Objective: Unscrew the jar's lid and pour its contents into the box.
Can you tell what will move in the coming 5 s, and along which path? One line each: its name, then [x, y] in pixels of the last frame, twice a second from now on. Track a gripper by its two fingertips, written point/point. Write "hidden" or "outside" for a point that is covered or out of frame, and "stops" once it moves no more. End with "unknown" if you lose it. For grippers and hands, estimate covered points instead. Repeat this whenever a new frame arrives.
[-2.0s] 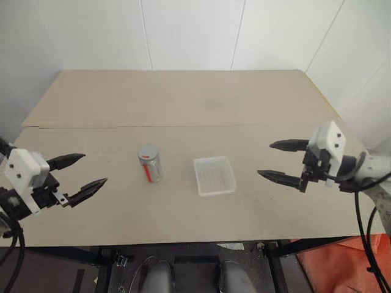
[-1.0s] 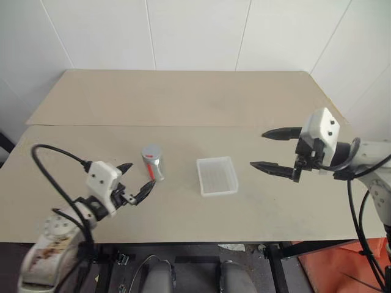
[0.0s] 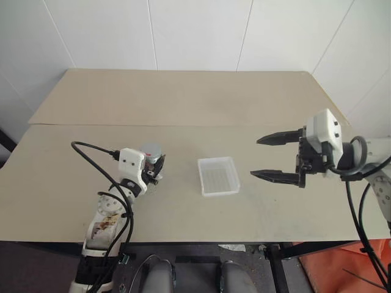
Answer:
silver jar with red stripe: [153, 165] [159, 157] [179, 142] [185, 143] [180, 147] [174, 153] [173, 152] [171, 150] stops
grey lid with red mark: [152, 151] [157, 141] [178, 123] [183, 124] [178, 130] [172, 137] [171, 135] [169, 133] stops
left gripper: [145, 153]/[165, 154] [164, 141]/[172, 156] [185, 127]/[192, 144] [190, 128]/[198, 145] [186, 133]/[193, 151] [181, 138]/[186, 157] [179, 137]/[185, 155] [178, 136]/[184, 153] stops
right gripper: [256, 142]/[250, 172] [222, 114]/[211, 145] [177, 106]/[162, 131] [172, 114]/[161, 131] [178, 115]/[171, 137] [186, 115]/[184, 145] [178, 112]/[165, 141] [173, 116]/[161, 142] [174, 114]/[162, 142] [168, 109]/[156, 139] [165, 112]/[153, 138]

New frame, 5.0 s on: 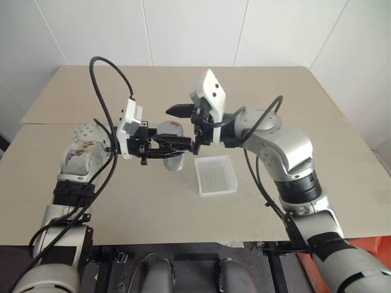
silver jar with red stripe: [172, 148] [166, 149] [167, 149] [168, 149] [169, 149] [169, 149] [171, 148] [184, 129] [208, 116] [218, 132] [187, 129]
grey lid with red mark: [170, 131] [164, 132] [165, 132] [167, 131] [167, 131] [185, 134] [261, 151] [270, 174] [273, 176] stops
left gripper: [178, 134]/[184, 153] [173, 134]/[179, 152] [174, 135]/[180, 152] [175, 135]/[181, 153] [176, 136]/[182, 153] [176, 136]/[182, 154] [177, 136]/[184, 153] [188, 121]/[197, 131] [216, 122]/[223, 116] [224, 137]/[230, 133] [187, 124]/[198, 122]
right gripper: [165, 112]/[153, 138] [200, 106]/[185, 129] [186, 110]/[172, 135] [173, 115]/[159, 141] [164, 118]/[152, 143] [181, 123]/[171, 139] [261, 142]/[248, 153] [275, 161]/[257, 173] [267, 151]/[253, 166] [263, 147]/[250, 162] [260, 147]/[247, 163]

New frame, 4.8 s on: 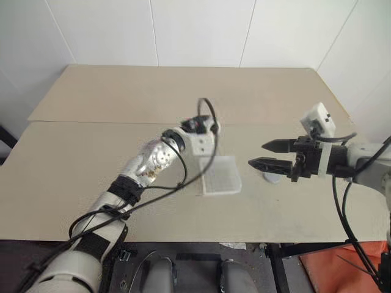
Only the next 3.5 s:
silver jar with red stripe: [205, 126] [161, 134] [193, 70] [222, 134] [201, 112] [154, 121] [155, 139] [152, 140]
small brown nut: hidden hidden hidden [215, 173] [207, 173] stops
left gripper: [208, 125]/[215, 118] [155, 122]/[172, 128] [199, 74]/[210, 60] [231, 143]/[236, 142] [206, 114]/[215, 106] [147, 110]/[165, 117] [145, 129]/[172, 138] [133, 144]/[154, 159]
right gripper: [261, 146]/[248, 162] [258, 147]/[245, 164] [258, 144]/[246, 162] [263, 137]/[248, 156] [261, 136]/[246, 154] [257, 136]/[243, 154] [257, 136]/[243, 154] [257, 141]/[243, 159]

